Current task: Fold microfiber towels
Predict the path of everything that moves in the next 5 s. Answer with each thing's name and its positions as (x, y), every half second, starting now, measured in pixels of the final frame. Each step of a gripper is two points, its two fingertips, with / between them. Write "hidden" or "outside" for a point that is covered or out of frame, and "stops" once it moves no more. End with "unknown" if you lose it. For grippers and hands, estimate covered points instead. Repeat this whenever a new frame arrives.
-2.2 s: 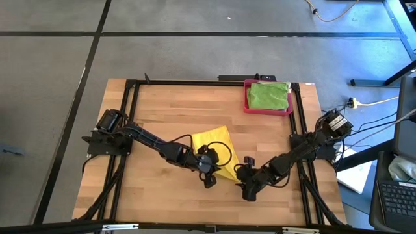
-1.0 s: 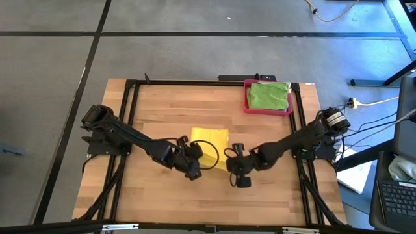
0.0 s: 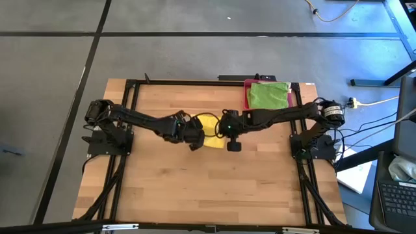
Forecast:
yellow microfiber towel: (208, 131) (204, 119) (200, 107) (198, 106) (204, 148) (201, 156) (200, 155) stops
robot's left gripper: (194, 128)/(194, 128) (195, 122)/(195, 122) (187, 103)/(187, 103) (183, 97)/(183, 97) (188, 149)/(188, 149) (185, 152)/(185, 152) (183, 145)/(183, 145) (184, 145)/(184, 145) (184, 143)/(184, 145) (182, 142)/(184, 147) (174, 138)/(177, 142)
robot's right gripper: (224, 135)/(224, 135) (226, 126)/(226, 126) (219, 103)/(219, 102) (219, 94)/(220, 94) (226, 156)/(226, 155) (219, 153)/(219, 152) (219, 145)/(219, 145) (218, 146)/(218, 145) (219, 145)/(219, 143) (217, 147)/(217, 145) (212, 154)/(213, 151)

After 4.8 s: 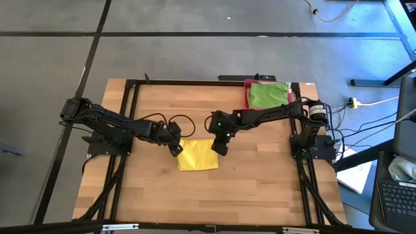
yellow microfiber towel: (198, 155) (198, 155) (198, 155) (198, 155) (198, 155) (198, 155) (201, 153) (211, 150) (237, 139) (250, 122) (255, 114)
robot's left gripper: (177, 138)/(180, 142) (179, 141)/(182, 146) (182, 143)/(184, 149) (176, 145)/(176, 152) (172, 148)/(174, 154) (172, 148)/(174, 153) (171, 150)/(173, 156) (171, 150)/(173, 155) (175, 143)/(178, 148) (192, 121)/(195, 127) (203, 96)/(205, 101)
robot's right gripper: (212, 149)/(212, 147) (216, 170)/(219, 164) (218, 181)/(217, 170) (216, 175)/(213, 164) (215, 172)/(213, 162) (213, 173)/(211, 163) (212, 168)/(211, 166) (219, 159)/(219, 159) (252, 127)/(252, 127) (263, 120)/(263, 119) (266, 112)/(266, 112)

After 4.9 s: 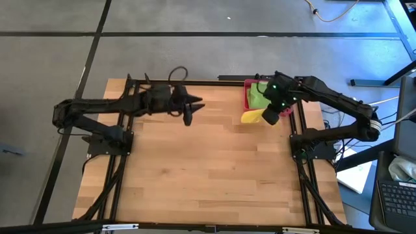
yellow microfiber towel: (255, 115) (257, 112) (260, 108) (261, 106) (261, 105) (259, 105) (259, 105) (262, 104) (265, 103) (267, 100) (269, 99)
robot's left gripper: (203, 101)/(205, 106) (204, 93)/(206, 98) (229, 95)/(230, 101) (238, 102)/(239, 107) (240, 100)/(241, 106) (247, 97)/(249, 103) (247, 102)/(248, 108) (246, 99)/(247, 103) (249, 94)/(249, 94) (250, 87)/(250, 88) (247, 83)/(248, 85)
robot's right gripper: (266, 113)/(266, 113) (267, 103)/(267, 103) (266, 94)/(266, 94) (267, 90)/(267, 90) (265, 90)/(265, 90) (264, 91)/(264, 91) (263, 91)/(264, 90) (263, 90)/(263, 89) (274, 90)/(274, 90) (278, 87)/(278, 87) (277, 85)/(278, 85)

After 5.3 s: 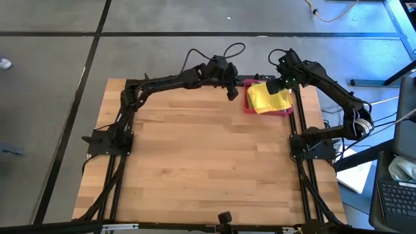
robot's left gripper: (242, 82)/(243, 83) (233, 91)/(234, 91) (226, 95)/(226, 95) (217, 107)/(217, 107) (215, 103)/(215, 103) (215, 103)/(215, 103) (215, 105)/(216, 106) (215, 101)/(215, 102) (214, 100)/(215, 100) (199, 110)/(199, 110) (172, 118)/(172, 118)
robot's right gripper: (277, 86)/(281, 84) (267, 83)/(274, 81) (255, 101)/(257, 100) (251, 100)/(252, 100) (258, 96)/(259, 95) (255, 104)/(255, 104) (252, 104)/(253, 104) (250, 101)/(251, 101) (258, 102)/(258, 102) (260, 101)/(260, 100) (262, 118)/(262, 118)

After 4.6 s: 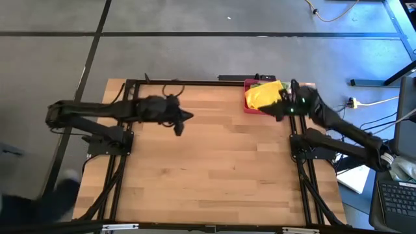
robot's left gripper: (194, 115)/(194, 115) (168, 119)/(168, 119) (165, 120)/(165, 120) (167, 127)/(167, 127) stops
robot's right gripper: (258, 107)/(258, 107) (263, 119)/(263, 119) (261, 118)/(261, 118) (258, 132)/(258, 132) (258, 128)/(258, 128) (258, 124)/(258, 123) stops

